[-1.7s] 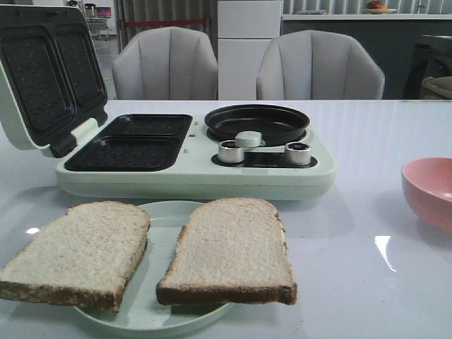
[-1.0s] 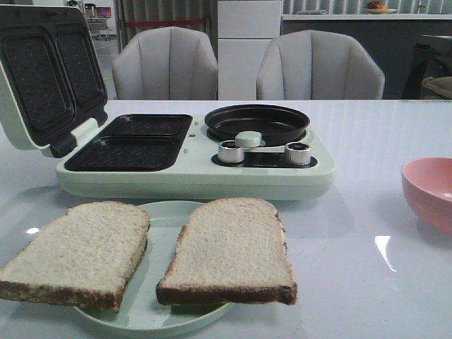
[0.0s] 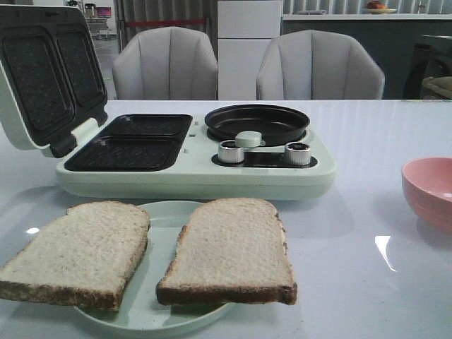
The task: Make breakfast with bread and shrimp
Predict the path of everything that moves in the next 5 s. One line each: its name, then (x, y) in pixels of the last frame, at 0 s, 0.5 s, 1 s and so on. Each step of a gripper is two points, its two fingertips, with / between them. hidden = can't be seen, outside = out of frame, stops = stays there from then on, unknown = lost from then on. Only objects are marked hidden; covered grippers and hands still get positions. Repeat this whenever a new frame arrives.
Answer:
bread slice: (78, 254) (78, 254) (78, 254) (78, 254) (78, 254) (78, 254) (83, 239) (96, 149) (118, 116) (140, 84) (147, 86)
robot's left gripper: outside outside outside outside (8, 233)/(6, 308) (48, 236)/(44, 302) (43, 244)/(42, 275) (15, 98)/(22, 122) outside/(37, 13) (81, 7)/(89, 22) (112, 60)/(117, 72)

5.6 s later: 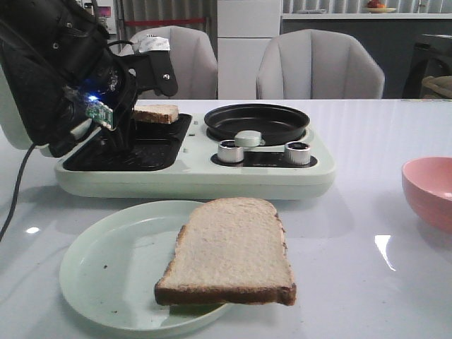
bread slice: (229, 252) (229, 252) (229, 252) (229, 252) (229, 252) (229, 252) (229, 252) (227, 254) (215, 189) (198, 104) (129, 85)
robot's left gripper: (117, 74)/(129, 105) (114, 65)/(129, 100) (59, 61)/(98, 97) outside outside stops
robot's right gripper: outside outside outside outside outside (375, 193)/(435, 220) (274, 234)/(326, 256) (254, 244)/(283, 256) (255, 229)/(277, 238) (231, 73)/(250, 88) (156, 67)/(172, 80)

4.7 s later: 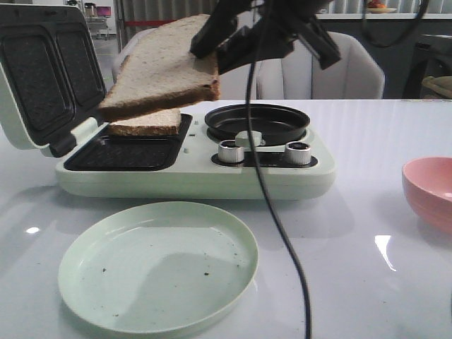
bread slice: (162, 69) (122, 109) (113, 142) stops
mint green sandwich maker lid: (49, 78) (49, 78) (49, 78) (49, 78) (49, 78) (49, 78) (49, 78) (49, 78) (49, 78) (49, 78) (76, 78)
robot's left gripper: outside outside outside outside outside outside outside outside outside outside (36, 49)/(44, 46)
robot's right gripper: (193, 46)/(211, 62) (144, 87)/(159, 98) (140, 80)/(174, 103) outside (428, 47)/outside outside stops

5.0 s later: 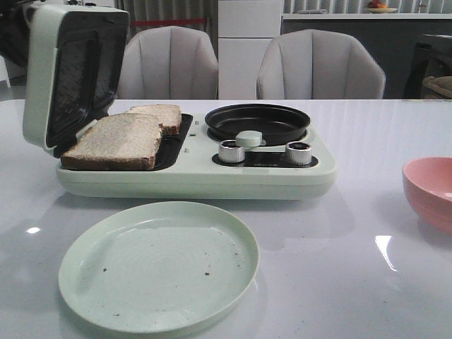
mint green sandwich maker lid: (73, 76) (117, 107) (126, 116) stops
pink bowl: (442, 194) (442, 194) (442, 194) (442, 194) (442, 194) (442, 193) (437, 188) (425, 153) (317, 40) (280, 39) (293, 17)
shrimp: hidden hidden hidden hidden hidden hidden hidden (430, 166) (299, 67) (276, 68) (290, 48)
robot's left gripper: (31, 48)/(39, 45) (101, 43)/(109, 41) (85, 29)/(94, 26) outside outside outside outside stops
robot's right gripper: outside outside outside outside outside outside outside outside (353, 0)/outside outside outside

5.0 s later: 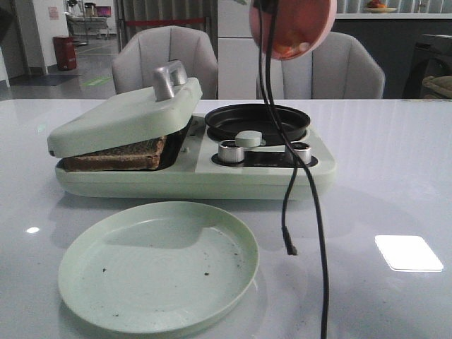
pink bowl: (293, 17) (288, 9) (283, 2) (347, 40) (427, 91) (430, 138) (432, 184) (433, 194) stops
shrimp: (290, 47) (271, 83) (252, 118) (251, 127) (253, 129) stops

